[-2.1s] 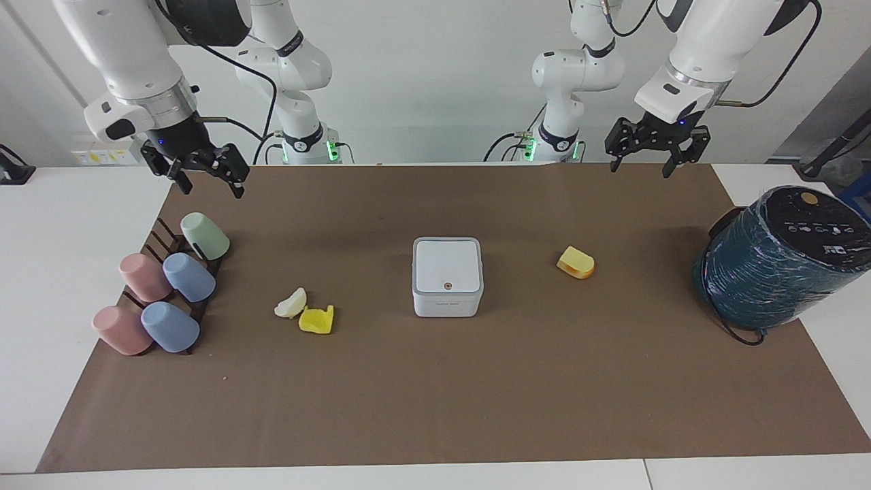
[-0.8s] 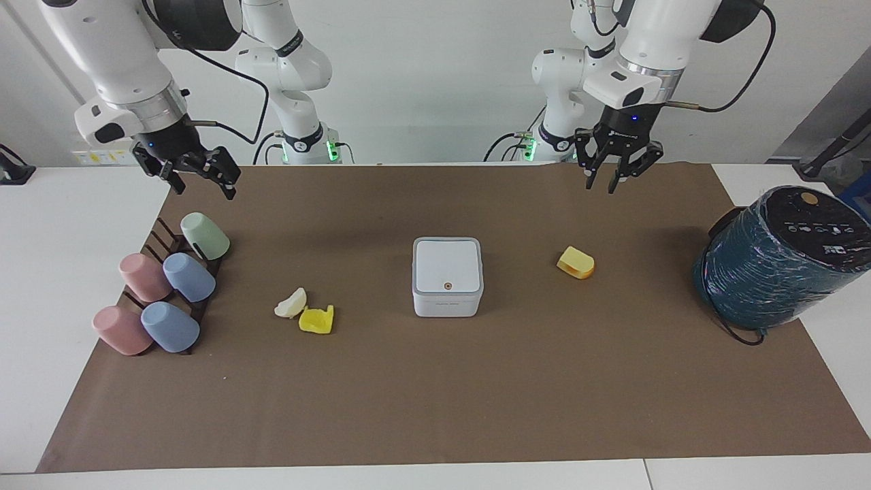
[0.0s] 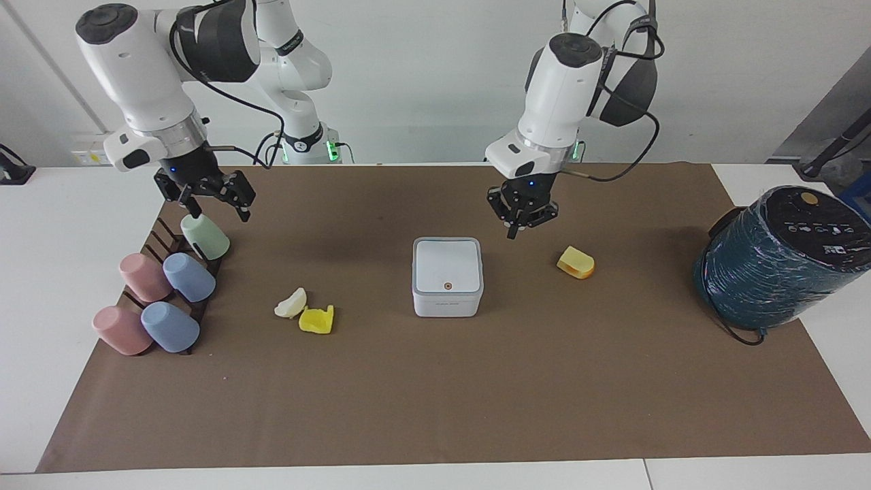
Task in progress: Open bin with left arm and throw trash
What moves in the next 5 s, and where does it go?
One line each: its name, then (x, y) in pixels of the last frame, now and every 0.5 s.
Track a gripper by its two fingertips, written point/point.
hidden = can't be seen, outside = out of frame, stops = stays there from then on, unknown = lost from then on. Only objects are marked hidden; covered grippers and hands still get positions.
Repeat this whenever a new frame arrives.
off-white food scrap: (291, 304) (291, 304) (291, 304) (291, 304) (289, 306) (287, 284) (354, 265) (423, 265) (443, 275) (457, 269) (458, 274)
robot's left gripper: (510, 237)/(510, 238) (491, 258)/(491, 258) (465, 278)/(465, 278) (444, 285)/(444, 285) (464, 256)/(464, 257) (516, 221)/(524, 223) (559, 253)/(600, 259) (570, 264)/(607, 268) (568, 269)/(601, 272) (574, 270)/(581, 271) (572, 275)/(576, 276)
robot's right gripper: (200, 216)/(245, 220) (256, 282)/(299, 281) (267, 308)/(306, 304) (274, 306)/(312, 300) (283, 309)/(301, 306) (288, 287)/(293, 286) (358, 263)/(361, 263) (434, 263)/(438, 264) (445, 272)/(451, 273) (434, 268)/(462, 272) (348, 300)/(385, 299)

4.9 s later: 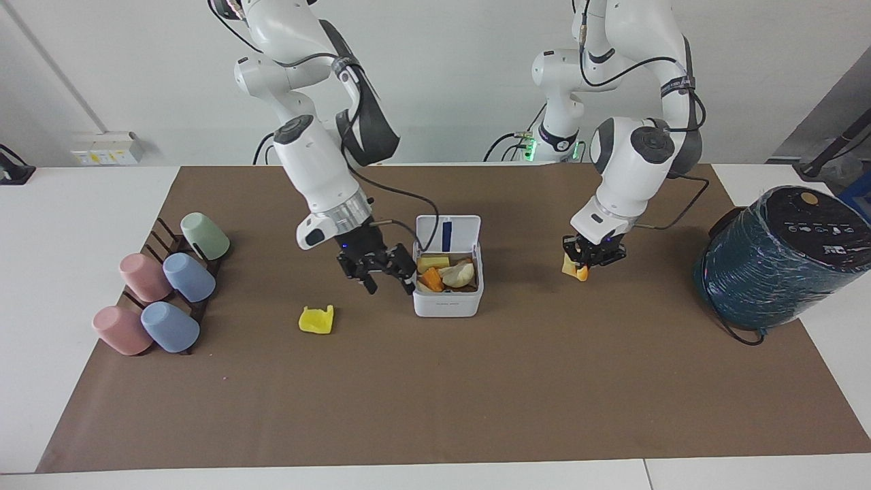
bright yellow peel scrap: (317, 320) (317, 320) (317, 320) (313, 321) (316, 317) (359, 293) (424, 275) (438, 273) (430, 279) stops
yellow-orange food chunk: (576, 265) (528, 279) (468, 274) (437, 274) stops
robot's left gripper: (579, 272)/(583, 273) (532, 284)/(536, 286) (465, 275)/(470, 277) (443, 264)/(474, 275) (489, 256)/(530, 266) (572, 237)/(616, 240) (635, 207)/(681, 210) (662, 177)/(709, 180) (637, 178)/(687, 182) stops
robot's right gripper: (373, 293)/(408, 293) (285, 317)/(327, 308) (290, 328)/(329, 314) (303, 334)/(328, 325) (315, 326)/(318, 325) (358, 299)/(360, 298) (441, 274)/(443, 274) (433, 269)/(460, 269) (404, 277)/(445, 277) (378, 289)/(422, 287) (340, 313)/(385, 310)

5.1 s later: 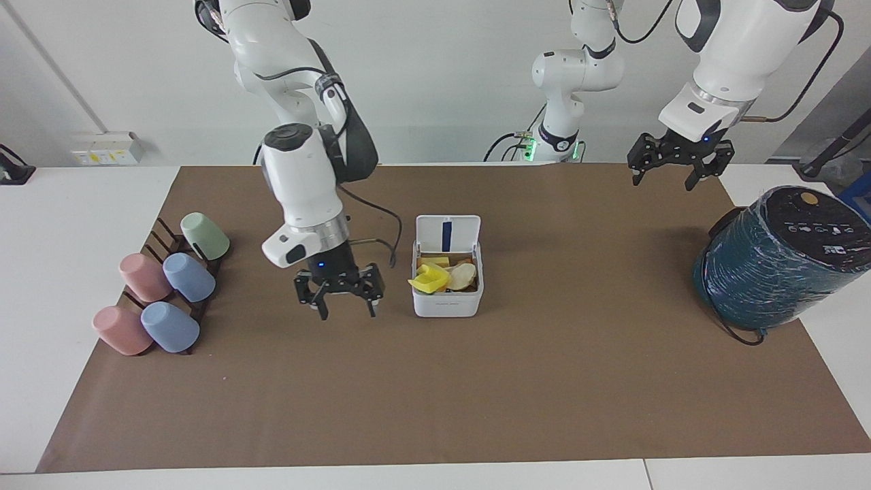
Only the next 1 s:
robot's right gripper: (327, 317)/(372, 314) (232, 288)/(281, 294) (191, 191)/(241, 199)

